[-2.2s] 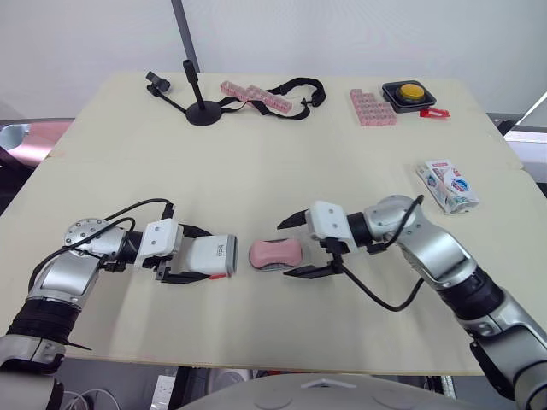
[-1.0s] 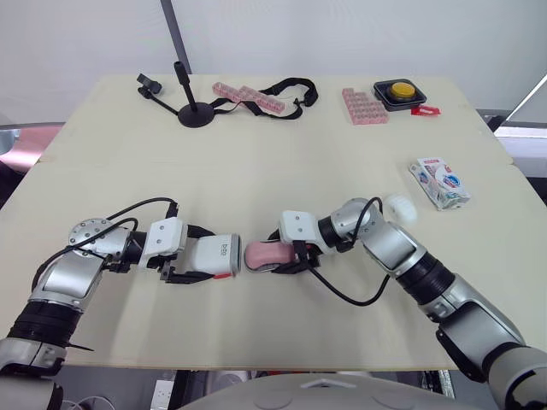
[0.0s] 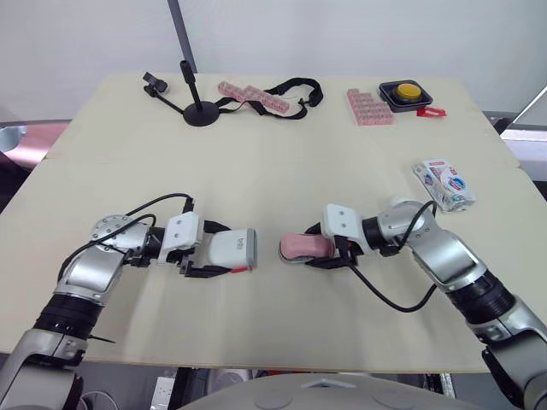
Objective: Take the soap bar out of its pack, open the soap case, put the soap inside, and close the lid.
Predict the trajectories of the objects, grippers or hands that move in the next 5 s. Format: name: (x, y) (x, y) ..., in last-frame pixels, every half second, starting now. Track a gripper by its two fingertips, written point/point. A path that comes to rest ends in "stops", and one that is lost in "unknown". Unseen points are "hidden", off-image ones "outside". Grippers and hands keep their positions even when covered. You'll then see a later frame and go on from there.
pink soap bar: (306, 245) (327, 243) (327, 241) (321, 241) (319, 241) (311, 240) (303, 239) (300, 237) (300, 236) (304, 234) (308, 230)
grey inner soap tray: (308, 249) (327, 247) (327, 244) (321, 243) (319, 243) (311, 241) (303, 240) (300, 238) (300, 238) (304, 236) (309, 231)
white soap case body: (232, 249) (269, 240) (286, 240) (294, 240) (297, 239) (297, 239) (297, 238) (295, 237) (296, 237) (299, 235) (302, 231)
left gripper: (232, 270)/(232, 231) (269, 259)/(269, 221) (285, 258)/(286, 222) (293, 259)/(293, 222) (296, 258)/(295, 220) (296, 258)/(295, 220) (297, 258)/(295, 220) (295, 256)/(293, 219) (295, 256)/(293, 219) (298, 254)/(297, 216) (303, 250)/(301, 211)
right gripper: (304, 263)/(304, 232) (325, 261)/(324, 231) (325, 259)/(325, 228) (319, 260)/(319, 227) (321, 263)/(320, 225) (326, 254)/(326, 232) (331, 245)/(331, 239) (325, 243)/(325, 240) (336, 241)/(336, 238) (339, 240)/(340, 237) (329, 240)/(333, 237)

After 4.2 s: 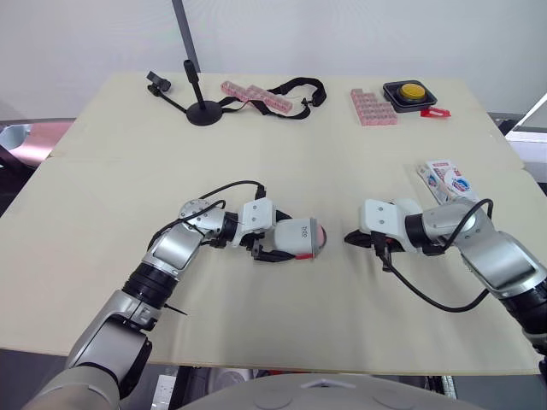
pink soap bar: (301, 237) (305, 233) (310, 229) (315, 225) (316, 225) (315, 225) (326, 228) (337, 231) stops
grey inner soap tray: (301, 238) (306, 234) (311, 230) (315, 226) (317, 226) (316, 225) (327, 229) (337, 232) stops
white soap case body: (297, 237) (300, 234) (303, 230) (307, 226) (309, 226) (309, 225) (318, 229) (328, 233) (334, 236) stops
left gripper: (296, 256)/(294, 220) (300, 253)/(298, 214) (304, 249)/(303, 209) (309, 247)/(307, 205) (311, 247)/(309, 205) (310, 246)/(309, 204) (304, 250)/(300, 212) (297, 254)/(291, 220) (329, 256)/(323, 217) (340, 249)/(333, 209) (344, 251)/(337, 211)
right gripper: (344, 240)/(344, 237) (335, 240)/(337, 237) (325, 239)/(330, 237) (314, 237)/(321, 237) (309, 233)/(315, 237) (310, 232)/(315, 236) (322, 239)/(329, 230) (334, 246)/(342, 224) (346, 249)/(349, 224) stops

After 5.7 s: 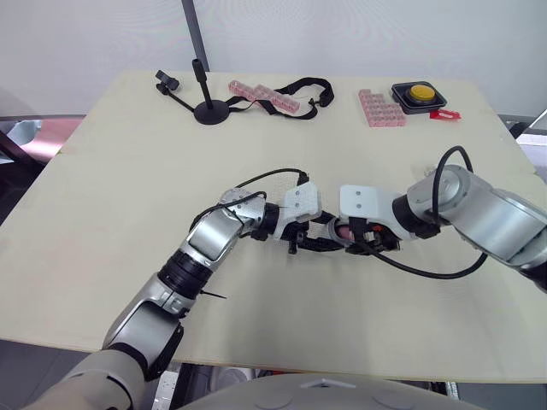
pink soap bar: (340, 232) (340, 232) (341, 232) (341, 232) (341, 232) (341, 231) (341, 231) (341, 232) (334, 231) (323, 230) (320, 241)
grey inner soap tray: (340, 233) (340, 233) (341, 233) (341, 233) (341, 232) (341, 232) (341, 232) (341, 232) (334, 230) (323, 228) (320, 239)
white soap case body: (335, 234) (335, 234) (336, 234) (336, 234) (336, 233) (336, 233) (336, 233) (336, 234) (330, 233) (321, 233) (319, 245)
left gripper: (344, 247)/(338, 218) (344, 247)/(338, 218) (345, 246)/(339, 217) (344, 246)/(339, 217) (344, 245)/(339, 216) (344, 244)/(339, 216) (344, 244)/(339, 216) (343, 245)/(339, 217) (334, 242)/(329, 215) (319, 242)/(313, 215) (317, 255)/(310, 227)
right gripper: (345, 250)/(346, 224) (345, 250)/(346, 224) (346, 249)/(347, 223) (346, 249)/(347, 223) (345, 248)/(346, 222) (345, 248)/(346, 222) (345, 248)/(346, 222) (344, 257)/(347, 219) (353, 258)/(357, 216) (370, 251)/(378, 217) (390, 247)/(402, 217)

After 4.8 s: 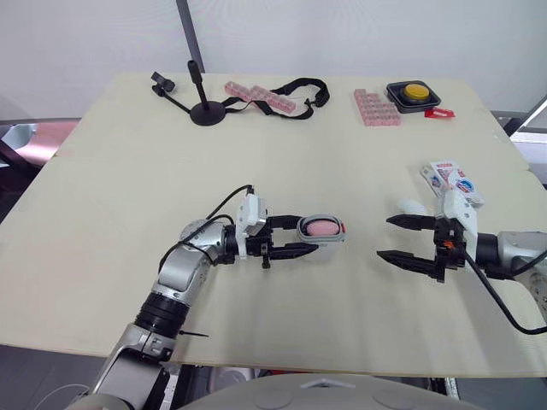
pink soap bar: (321, 232) (319, 254) (319, 253) (319, 252) (319, 251) (318, 250) (319, 250) (319, 249) (319, 246) (320, 243) hidden
grey inner soap tray: (321, 231) (319, 251) (319, 250) (319, 250) (319, 249) (318, 248) (319, 247) (319, 247) (319, 243) (320, 241) hidden
white soap case body: (320, 237) (317, 257) (317, 256) (318, 256) (318, 255) (317, 254) (317, 253) (317, 253) (318, 249) (319, 246) (321, 245)
white soap case lid: (414, 214) (415, 216) (412, 215) (409, 213) (409, 213) (410, 213) (411, 213) (404, 204) (363, 219) (332, 232) (327, 232)
left gripper: (319, 247)/(311, 220) (314, 267)/(309, 237) (314, 267)/(309, 237) (314, 266)/(309, 237) (313, 265)/(309, 236) (313, 264)/(309, 234) (313, 263)/(309, 233) (314, 262)/(309, 233) (315, 258)/(311, 230) (317, 255)/(312, 228) (318, 254)/(313, 227)
right gripper: (376, 253)/(385, 220) (410, 239)/(426, 213) (417, 231)/(438, 207) (423, 223)/(449, 201) (415, 218)/(441, 199) (397, 216)/(420, 200) (393, 218)/(416, 201) (390, 209)/(410, 194) (354, 230)/(364, 205) (325, 247)/(329, 215) (321, 246)/(324, 215)

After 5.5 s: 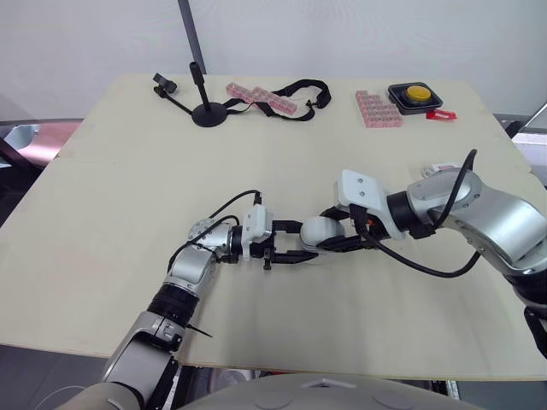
right gripper: (316, 246)/(320, 215) (317, 248)/(321, 216) (318, 249)/(322, 219) (318, 252)/(321, 220) (317, 253)/(320, 221) (319, 252)/(322, 221) (318, 251)/(321, 220) (319, 258)/(321, 220) (321, 270)/(323, 222) (320, 263)/(322, 219) (320, 258)/(320, 217)

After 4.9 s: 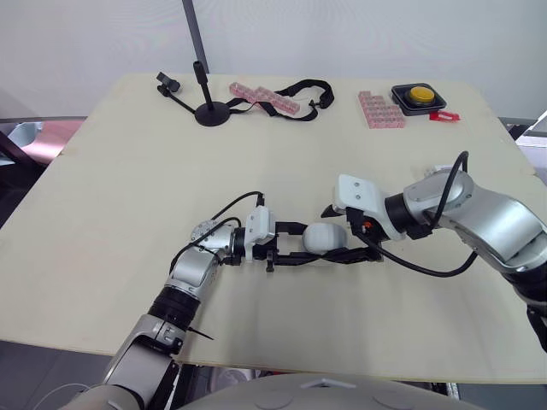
right gripper: (320, 257)/(320, 216) (319, 258)/(319, 217) (319, 255)/(319, 214) (319, 252)/(320, 212) (329, 241)/(331, 205) (345, 223)/(349, 194) (346, 219)/(350, 202) (329, 223)/(330, 220) (320, 223)/(321, 219) (319, 230)/(319, 227) (319, 231)/(319, 229)

